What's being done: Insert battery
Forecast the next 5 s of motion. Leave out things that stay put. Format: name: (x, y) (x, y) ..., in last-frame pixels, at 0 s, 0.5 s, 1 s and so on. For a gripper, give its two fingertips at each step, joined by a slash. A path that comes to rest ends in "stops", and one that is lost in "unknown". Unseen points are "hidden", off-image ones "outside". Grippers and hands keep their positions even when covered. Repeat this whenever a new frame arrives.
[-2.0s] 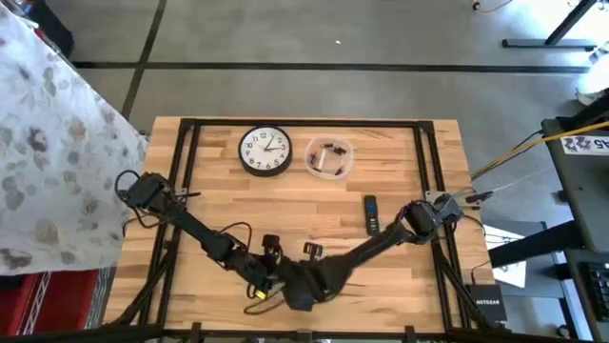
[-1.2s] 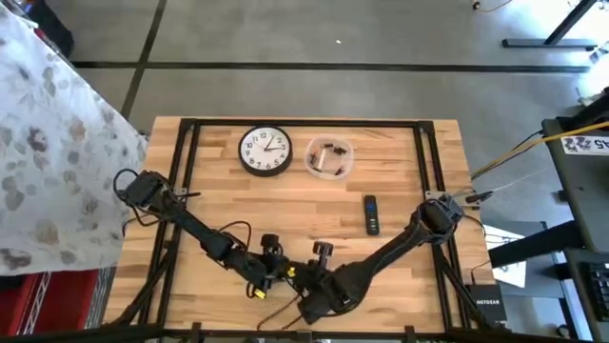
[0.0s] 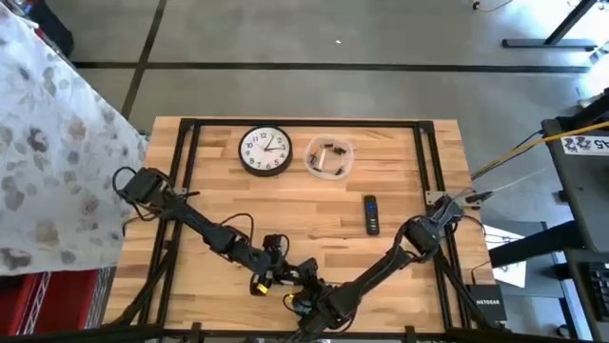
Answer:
round black wall clock: (265, 151) (265, 151) (265, 151) (265, 151) (265, 151) (265, 173) (267, 211) (268, 248) (268, 266) (273, 253) (285, 215)
black computer mouse: (298, 273) (308, 266) (338, 250) (356, 241) stops
left gripper: (296, 277)/(299, 270) (275, 260)/(277, 244) (276, 263)/(275, 246) (276, 264)/(274, 248) (273, 229)/(269, 212) (269, 213)/(266, 197) (266, 224)/(266, 210) (263, 236)/(266, 223) (254, 246)/(257, 235) (247, 248)/(250, 236) (249, 236)/(251, 224)
right gripper: (299, 276)/(311, 266) (306, 273)/(317, 264) (334, 256)/(347, 249) (350, 246)/(365, 240) (344, 240)/(362, 231) (330, 243)/(347, 232) (317, 254)/(329, 241) (303, 264)/(312, 250) (294, 273)/(303, 259) (289, 270)/(302, 258) (285, 249)/(302, 239)

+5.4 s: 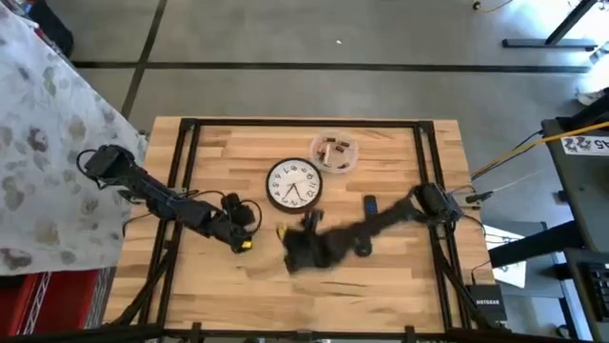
round black wall clock: (294, 185) (287, 203) (278, 221) (274, 228) (275, 226) (275, 215) (278, 214) (281, 209) stops
left gripper: (250, 227)/(252, 214) (257, 226)/(257, 209) (249, 222)/(249, 206) (247, 223)/(246, 207) (250, 227)/(248, 212) (250, 227)/(248, 212) (252, 222)/(250, 208) (255, 216)/(253, 204) (255, 211)/(253, 200) stops
right gripper: (283, 232)/(302, 225) (282, 215)/(298, 209) (292, 226)/(302, 218) (298, 233)/(304, 223) (298, 233)/(304, 222) (297, 226)/(304, 214) (299, 223)/(305, 212) (301, 218)/(307, 208) (303, 213)/(308, 203) stops

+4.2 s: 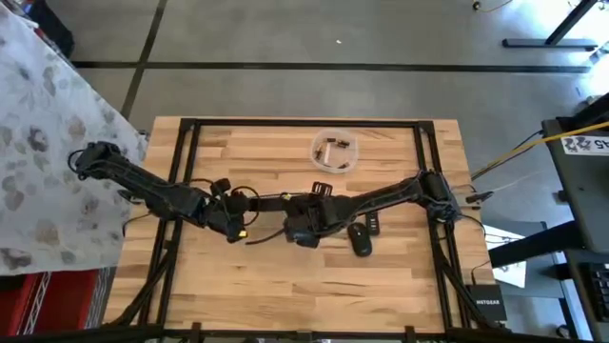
round black wall clock: (283, 202) (283, 204) (283, 206) (280, 214) (270, 222) (271, 224) (271, 228) (272, 227) (273, 226) (276, 221) (279, 222)
left gripper: (255, 209)/(253, 199) (254, 209)/(252, 198) (252, 210)/(250, 198) (250, 211)/(249, 198) (245, 216)/(246, 204) (239, 224)/(240, 213) (242, 230)/(243, 218) (242, 230)/(242, 219) (242, 230)/(242, 220) (245, 228)/(244, 218) (247, 228)/(245, 219)
right gripper: (304, 212)/(309, 201) (304, 212)/(311, 200) (305, 213)/(312, 200) (303, 215)/(311, 201) (296, 222)/(302, 210) (301, 231)/(305, 220) (298, 233)/(302, 222) (300, 232)/(303, 221) (301, 230)/(304, 220) (303, 224)/(306, 214) (305, 221)/(309, 212)

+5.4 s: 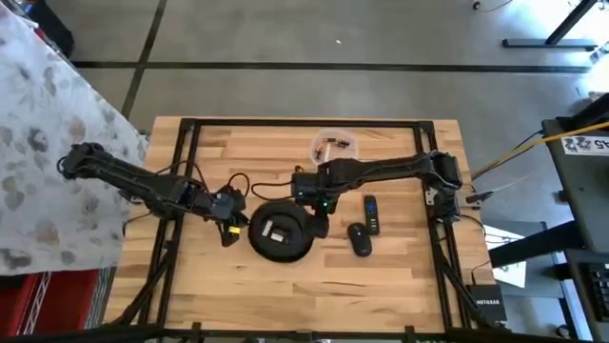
left gripper: (248, 226)/(246, 217) (245, 223)/(244, 214) (244, 221)/(243, 212) (245, 220)/(243, 212) (247, 218)/(245, 210) (250, 214)/(248, 207) (253, 210)/(252, 203) stops
right gripper: (307, 227)/(312, 215) (302, 223)/(307, 212) (300, 219)/(305, 209) (304, 216)/(311, 208) (310, 206)/(319, 200) (318, 185)/(327, 182) (326, 165)/(336, 163) (330, 153)/(341, 153) stops

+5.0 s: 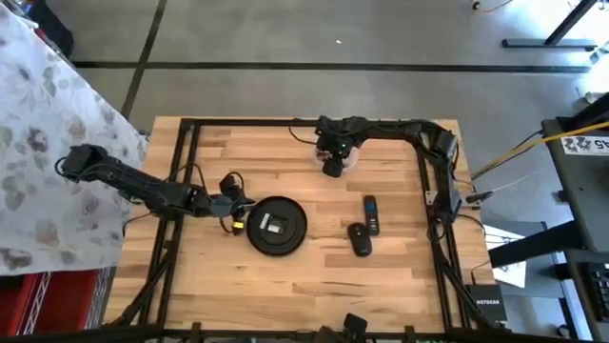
round black wall clock: (276, 226) (276, 226) (276, 226) (276, 226) (276, 226) (282, 228) (284, 229) (284, 229) (285, 229) stops
left gripper: (256, 208)/(255, 201) (256, 208)/(255, 201) (256, 208)/(255, 201) (254, 209)/(253, 203) (248, 218)/(246, 212) (252, 221)/(251, 216) stops
right gripper: (331, 155)/(340, 157) (331, 155)/(337, 156) (328, 150)/(334, 151) (318, 155)/(323, 156) (288, 202)/(294, 203) (284, 216)/(290, 217) (283, 223)/(289, 224) (284, 226)/(289, 227) stops

